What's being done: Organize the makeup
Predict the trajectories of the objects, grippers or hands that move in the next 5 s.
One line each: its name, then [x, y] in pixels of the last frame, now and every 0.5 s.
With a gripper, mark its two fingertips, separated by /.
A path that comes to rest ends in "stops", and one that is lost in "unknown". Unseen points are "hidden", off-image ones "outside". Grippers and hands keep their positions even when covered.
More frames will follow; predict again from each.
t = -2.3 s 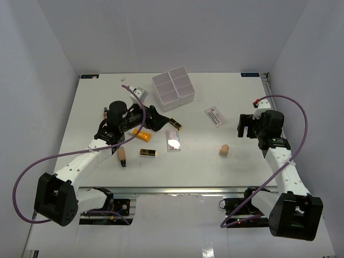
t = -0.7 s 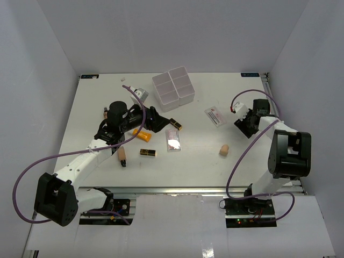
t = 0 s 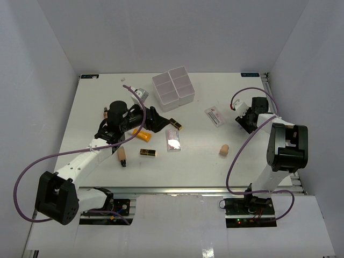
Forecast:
purple eyelash curler: [242, 127] [242, 127] [242, 127] [242, 124] [231, 115] [211, 98] [192, 84] [189, 85] [191, 84] [188, 90] [184, 97]
robot's left gripper: [159, 114]/[170, 121] [159, 114]/[170, 121] [159, 115]/[170, 121] [160, 115]/[170, 122] [160, 115]/[170, 122] [156, 111]/[167, 118] [152, 110]/[164, 116] stops
robot's right gripper: [247, 129]/[253, 124] [247, 128]/[250, 125] [247, 128]/[248, 126] [246, 125]/[247, 124] [236, 123]/[237, 122] [208, 99]/[209, 98] [188, 85]/[188, 85] [187, 90]/[187, 90] [188, 86]/[189, 87] [185, 88]/[187, 89] [184, 86]/[186, 88]

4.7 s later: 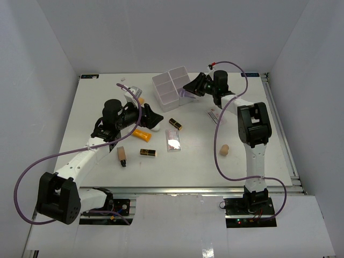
purple eyelash curler: [186, 95] [183, 99] [184, 99] [184, 99] [184, 99] [184, 99] [185, 99] [187, 97] [187, 96] [188, 92] [189, 88]
robot's right gripper: [184, 87]/[186, 89] [186, 86]/[189, 88] [194, 83]/[198, 83] [191, 112]/[196, 109] [188, 113]/[193, 111] [184, 109]/[189, 108] [183, 104]/[187, 103] [185, 104]/[186, 103] [187, 100]/[187, 100] [188, 96]/[188, 96] [188, 93]/[188, 93]

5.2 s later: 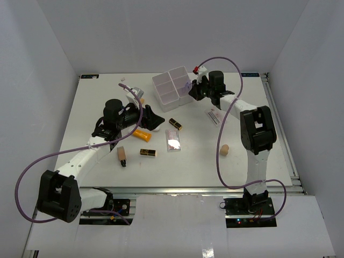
robot's left gripper: [153, 113]/[164, 119] [153, 113]/[164, 119] [153, 113]/[164, 119] [153, 112]/[164, 119] [152, 112]/[164, 118] [153, 113]/[164, 119] [165, 135]/[178, 136] [150, 149]/[165, 145] [140, 158]/[154, 146] [139, 163]/[151, 150] [139, 165]/[150, 150]
robot's right gripper: [189, 93]/[190, 93] [191, 86]/[192, 86] [189, 91]/[189, 90] [189, 93]/[189, 91] [188, 93]/[188, 88] [205, 104]/[208, 96] [219, 141]/[224, 131] [220, 147]/[225, 136] [221, 147]/[227, 135] stops

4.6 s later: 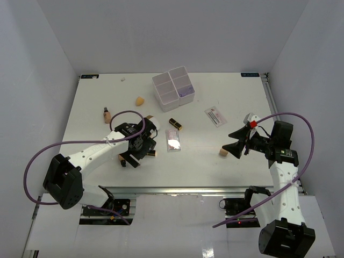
black and gold lipstick: [148, 153] [148, 153] [149, 152] [151, 151] [151, 151] [151, 151] [151, 151] [157, 137] hidden hidden hidden
robot's left gripper: [139, 163]/[151, 150] [139, 165]/[150, 151] [145, 159]/[154, 147] [144, 157]/[154, 144] [141, 147]/[157, 141] [143, 147]/[156, 152] [149, 149]/[154, 151] [153, 144]/[156, 146] [173, 98]/[176, 101] [173, 93]/[175, 96] [168, 90]/[170, 94]

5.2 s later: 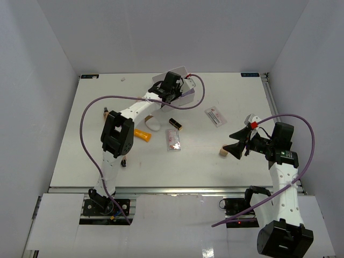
black and gold lipstick: [176, 124] [176, 124] [176, 124] [176, 124] [176, 124] [177, 120] [178, 109] hidden hidden hidden [170, 100]
robot's left gripper: [168, 92]/[170, 96] [166, 92]/[171, 100] [153, 98]/[168, 108] [138, 127]/[153, 132] [133, 123]/[149, 127] [133, 123]/[149, 127] [132, 123]/[148, 126] [131, 122]/[147, 126] [131, 122]/[147, 125] [131, 122]/[147, 126] [145, 135]/[158, 137]
robot's right gripper: [223, 146]/[229, 136] [223, 146]/[229, 135] [214, 152]/[220, 139] [178, 123]/[186, 113] [173, 126]/[181, 118] [176, 123]/[178, 120] [180, 107]/[180, 103] [176, 99]/[175, 95] [169, 100]/[168, 94] [172, 104]/[172, 95] [213, 134]/[219, 124]

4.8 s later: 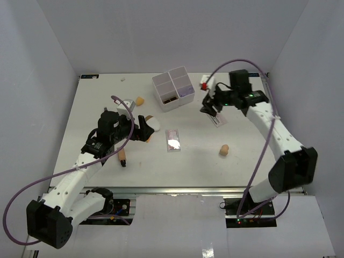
orange makeup sponge: [140, 101] [140, 101] [140, 101] [139, 100] [138, 100] [138, 102] [156, 90] hidden hidden hidden hidden
robot's left gripper: [139, 126]/[153, 130] [142, 137]/[156, 135] [137, 108]/[144, 105] [138, 96]/[144, 95] [135, 97]/[140, 97] [139, 99]/[139, 99] [149, 85]/[149, 85] [169, 84]/[169, 84] [170, 85]/[170, 85] [167, 82]/[171, 85] [164, 82]/[172, 89]
robot's right gripper: [198, 111]/[202, 100] [219, 141]/[229, 132] [221, 142]/[230, 128] [221, 142]/[230, 129] [221, 142]/[230, 129] [222, 141]/[231, 128] stops

